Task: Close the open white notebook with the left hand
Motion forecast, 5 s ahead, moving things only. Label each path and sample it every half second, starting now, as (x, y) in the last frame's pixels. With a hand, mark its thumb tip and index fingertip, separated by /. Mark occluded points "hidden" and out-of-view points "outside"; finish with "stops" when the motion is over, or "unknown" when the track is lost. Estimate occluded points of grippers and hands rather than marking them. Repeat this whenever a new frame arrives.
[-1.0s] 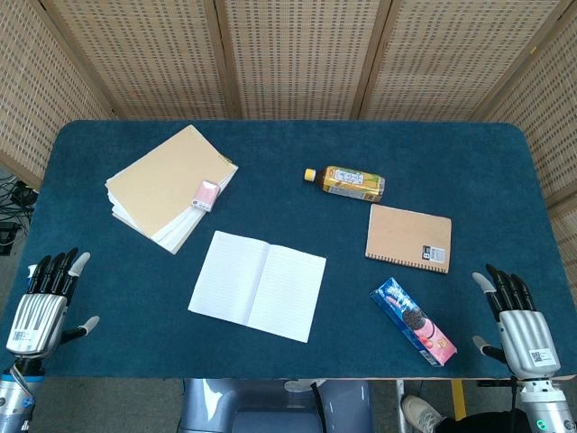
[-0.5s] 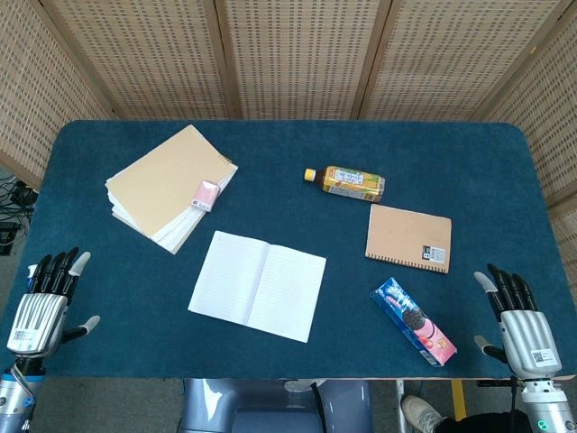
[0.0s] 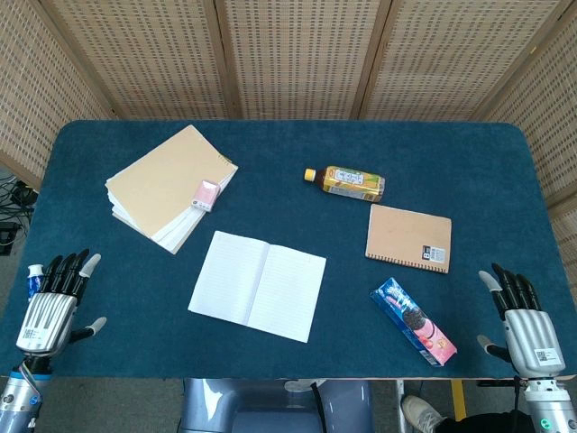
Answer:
white notebook: (258, 286) (258, 286) (258, 286) (258, 286) (258, 286) (258, 286) (259, 284) (262, 280) (265, 277) (272, 278) (277, 279)
left robot hand: (105, 318)/(99, 255) (141, 318)/(149, 258) (192, 318)/(212, 269) (197, 318)/(218, 271) (200, 318)/(222, 272) (203, 315)/(224, 269) (206, 312)/(226, 269) (209, 308)/(229, 271) (214, 304)/(236, 269) (220, 302)/(242, 264) (233, 295)/(261, 255)
right robot hand: (479, 336)/(480, 272) (482, 335)/(485, 270) stops

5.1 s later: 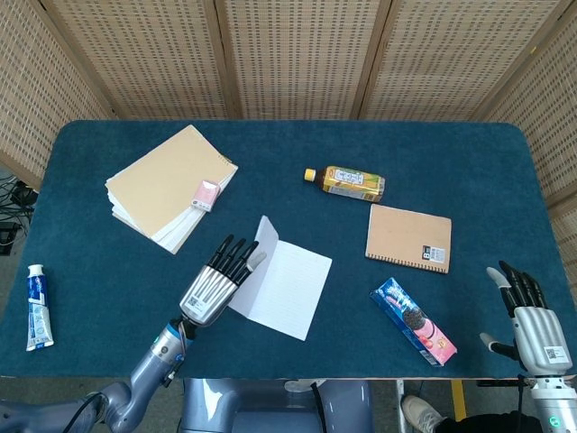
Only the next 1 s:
white notebook: (279, 280) (288, 287) (289, 290)
left robot hand: (236, 293)/(266, 253) (256, 294)/(289, 253) (252, 297)/(281, 254)

